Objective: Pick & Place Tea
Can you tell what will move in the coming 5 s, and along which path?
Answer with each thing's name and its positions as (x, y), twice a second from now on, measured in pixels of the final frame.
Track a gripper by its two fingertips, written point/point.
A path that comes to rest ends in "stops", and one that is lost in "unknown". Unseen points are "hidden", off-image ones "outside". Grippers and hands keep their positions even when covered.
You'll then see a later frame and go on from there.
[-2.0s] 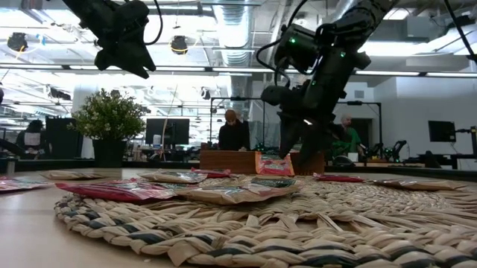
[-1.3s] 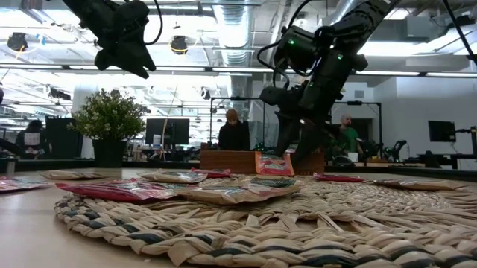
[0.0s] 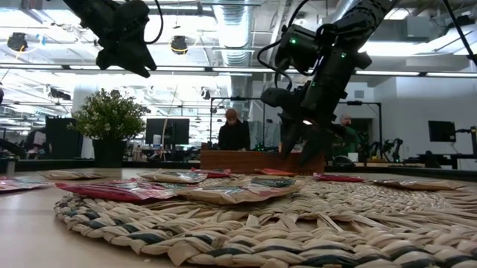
red tea packet: (338, 178) (338, 178) (333, 178) (329, 179) stops
woven placemat: (298, 216) (298, 216) (292, 217) (288, 218) (287, 218) (287, 218) (285, 219) (282, 221) stops
robot's left gripper: (150, 76)/(156, 69) (151, 75)/(157, 68) (153, 73)/(158, 66) (154, 72)/(159, 65) (154, 72)/(159, 65) (154, 72)/(159, 65) (154, 72)/(159, 65) (154, 72)/(159, 65) (155, 71)/(160, 63) (158, 69)/(163, 61) (159, 67)/(164, 59)
robot's right gripper: (283, 159)/(298, 165) (283, 158)/(299, 165) (283, 157)/(301, 164) (272, 172)/(289, 178) (275, 174)/(289, 179) (285, 181)/(292, 183) (291, 182)/(292, 183) (281, 171)/(285, 172) (270, 168)/(287, 172) (262, 164)/(276, 169) (259, 176)/(273, 180)

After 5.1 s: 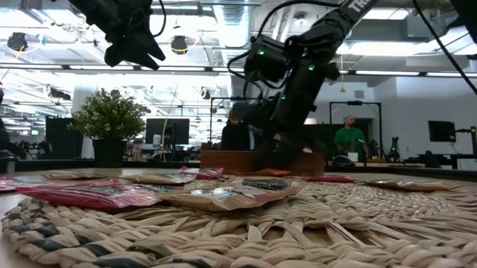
orange tea packet: (267, 173) (265, 173) (268, 171) (267, 128) (296, 102) (296, 124) (290, 140) (291, 142) (293, 143) (291, 145) (291, 147)
robot's right gripper: (258, 183)/(271, 187) (264, 185)/(271, 187) (262, 174)/(264, 175) (255, 122)/(255, 123) (300, 100)/(300, 100) (298, 116)/(298, 116) (289, 133)/(289, 133) (294, 130)/(294, 130) (293, 134)/(293, 134) (289, 136)/(294, 138) (287, 141)/(295, 143)

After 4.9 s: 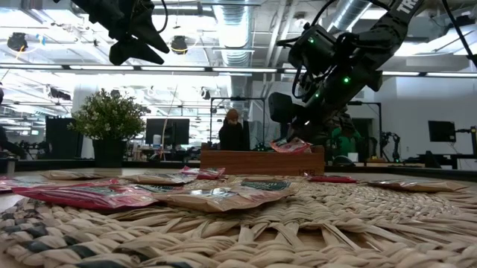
robot's left gripper: (164, 62)/(169, 52) (164, 62)/(169, 52) (165, 61)/(169, 51) (165, 61)/(169, 51) (165, 61)/(169, 51) (165, 61)/(169, 51) (165, 61)/(169, 51) (166, 59)/(170, 49) (168, 57)/(172, 46) (166, 56)/(169, 44) (156, 51)/(156, 37)
robot's right gripper: (287, 140)/(294, 141) (282, 143)/(296, 147) (277, 120)/(290, 123) (280, 132)/(288, 133) (289, 142)/(295, 142) (282, 132)/(287, 133) (294, 138)/(299, 137) (293, 154)/(298, 154) (295, 145)/(300, 145) (301, 83)/(304, 84) (387, 27)/(389, 35)

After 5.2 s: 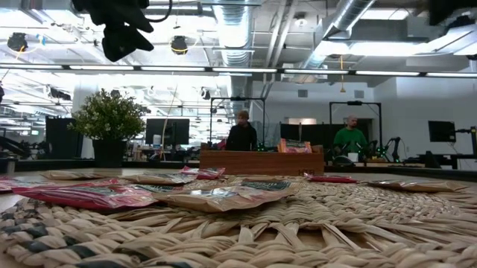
robot's left gripper: (153, 47)/(152, 31) (155, 53)/(158, 39) (162, 75)/(168, 62) (141, 84)/(149, 68) (131, 83)/(141, 67) (132, 82)/(144, 66) (137, 79)/(150, 63) (139, 78)/(152, 61) (139, 78)/(152, 61) (142, 76)/(155, 59) (145, 76)/(157, 59)
robot's right gripper: (430, 15)/(430, 27) outside outside outside outside outside outside outside outside outside outside

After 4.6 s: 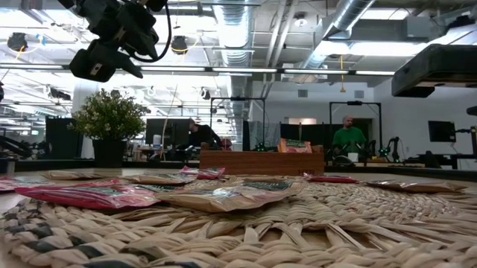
red tea packet: hidden hidden (419, 18) (289, 63) (261, 77) (252, 88) (255, 113) (256, 125) (256, 136) (256, 147) (257, 149)
robot's left gripper: (143, 75)/(155, 58) (145, 76)/(157, 59) (149, 75)/(156, 57) (157, 74)/(159, 60) (151, 32)/(150, 18) (132, 6)/outside (121, 24)/(113, 9) (120, 39)/(114, 24) stops
robot's right gripper: outside outside outside (277, 50)/(277, 50) (255, 69)/(255, 69) (251, 77)/(251, 77) (256, 100)/(256, 100) (261, 116)/(261, 116) (257, 131)/(257, 131) (256, 137)/(256, 137) (259, 138)/(259, 138)

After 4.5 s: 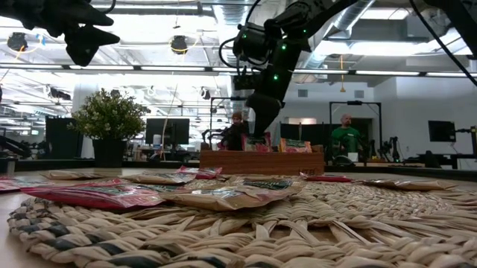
red tea packet: (326, 178) (326, 178) (326, 178) (326, 178) (326, 178) (326, 178) (329, 177) (332, 175) (332, 175) (328, 168) (308, 124)
robot's right gripper: (256, 137)/(256, 137) (258, 138)/(259, 137) (257, 130)/(259, 129) (307, 83)/(304, 88) (327, 130)/(324, 134) (325, 161)/(323, 162) (314, 169)/(313, 169) (324, 182)/(322, 181) (323, 182)/(322, 182) (323, 175)/(323, 175) (303, 107)/(303, 107)

